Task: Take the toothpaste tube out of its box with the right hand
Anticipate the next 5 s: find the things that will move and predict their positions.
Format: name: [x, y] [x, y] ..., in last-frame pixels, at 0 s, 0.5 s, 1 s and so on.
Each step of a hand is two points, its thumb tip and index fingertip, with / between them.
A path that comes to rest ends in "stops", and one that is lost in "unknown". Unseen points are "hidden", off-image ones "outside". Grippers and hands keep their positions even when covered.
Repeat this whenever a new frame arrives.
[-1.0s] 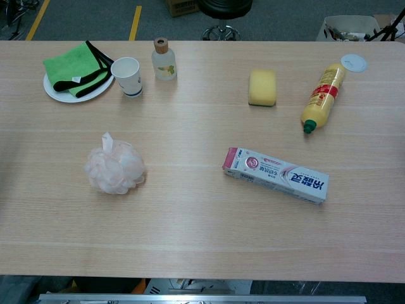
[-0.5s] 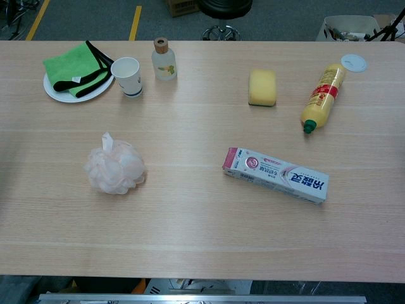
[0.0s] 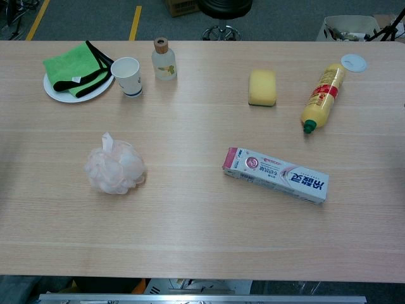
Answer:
white and pink toothpaste box: [275, 175] [275, 175] [275, 175] [275, 175] [275, 175] [275, 175] [275, 175] [276, 170] [283, 160] [310, 135] [322, 141]
right robot hand: outside [356, 160]/[346, 118] [311, 181]/[297, 141] [304, 194]/[290, 153] [300, 194]/[289, 153] [290, 198]/[280, 158] [289, 198]/[279, 159] [288, 188]/[280, 157] [298, 178]/[288, 146] [328, 152]/[314, 118] [338, 153]/[320, 125]

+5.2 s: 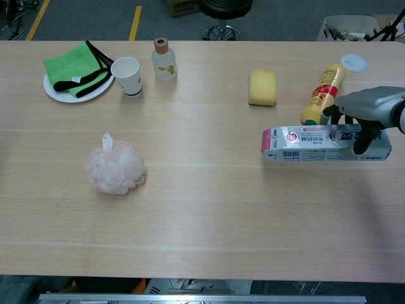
white and pink toothpaste box: [327, 143] [339, 141] [347, 123] [352, 119] [354, 111] [351, 101] [346, 102] [340, 128] [330, 169] stops
right robot hand: [342, 153]/[322, 127] [352, 147]/[331, 125] [358, 130]/[336, 108] [364, 125]/[341, 105] [366, 113]/[345, 94] [364, 100]/[343, 81] [359, 103]/[337, 82] [356, 125]/[330, 90] [356, 145]/[323, 88] [379, 123]/[366, 57] outside

